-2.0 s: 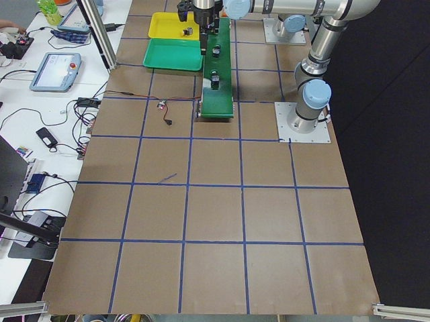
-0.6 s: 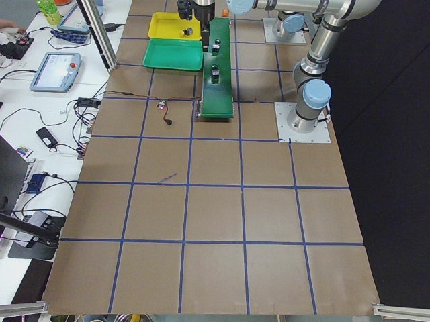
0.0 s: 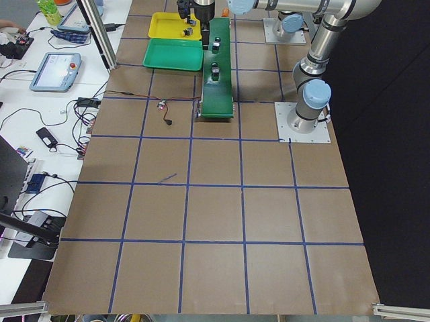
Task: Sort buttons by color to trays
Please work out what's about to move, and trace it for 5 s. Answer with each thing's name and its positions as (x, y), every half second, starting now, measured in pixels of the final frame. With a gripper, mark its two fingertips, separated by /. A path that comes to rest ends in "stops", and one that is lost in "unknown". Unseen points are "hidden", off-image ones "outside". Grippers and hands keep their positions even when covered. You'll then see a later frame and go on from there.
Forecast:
green push button: (216, 45) (216, 43) (216, 40) (216, 38) (216, 36) (216, 34) (216, 33) (214, 31) (211, 28) (201, 34) (189, 44)
green push button: (215, 71) (215, 68) (215, 65) (215, 63) (215, 60) (215, 58) (215, 56) (215, 55) (215, 54) (215, 52) (215, 50)
robot's right gripper: (190, 21)/(190, 12) (198, 23)/(197, 14) (214, 28)/(214, 19) (220, 28)/(218, 20) (226, 26)/(218, 20) (229, 26)/(216, 24) (227, 30)/(214, 28) (225, 33)/(215, 32) (217, 31)/(212, 30) (196, 31)/(190, 29) (193, 34)/(183, 32)

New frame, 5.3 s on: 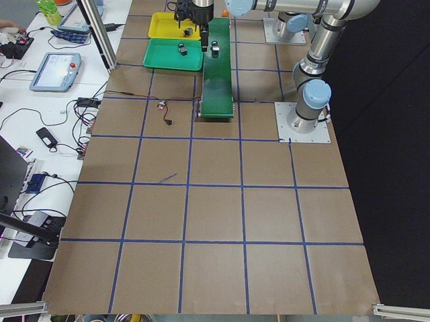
green push button: (215, 49) (215, 46) (215, 43) (215, 41) (215, 39) (215, 37) (215, 35) (214, 33) (205, 39) (195, 46) (185, 52)
robot's right gripper: (196, 33)/(182, 31) (205, 27)/(191, 25) (221, 28)/(206, 29) (224, 30)/(210, 30) (224, 30)/(210, 30) (225, 32)/(211, 32) (224, 35)/(210, 35) (220, 36)/(212, 36) (206, 34)/(201, 34) (190, 33)/(185, 33) (190, 32)/(180, 31)

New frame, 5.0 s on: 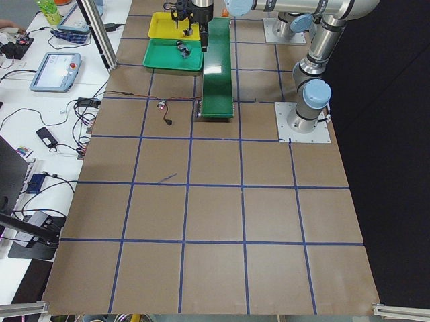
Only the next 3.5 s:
green push button: (185, 52) (187, 57) (189, 62) stops
robot's right gripper: (190, 32)/(180, 31) (196, 17)/(180, 15) outside outside outside outside outside outside

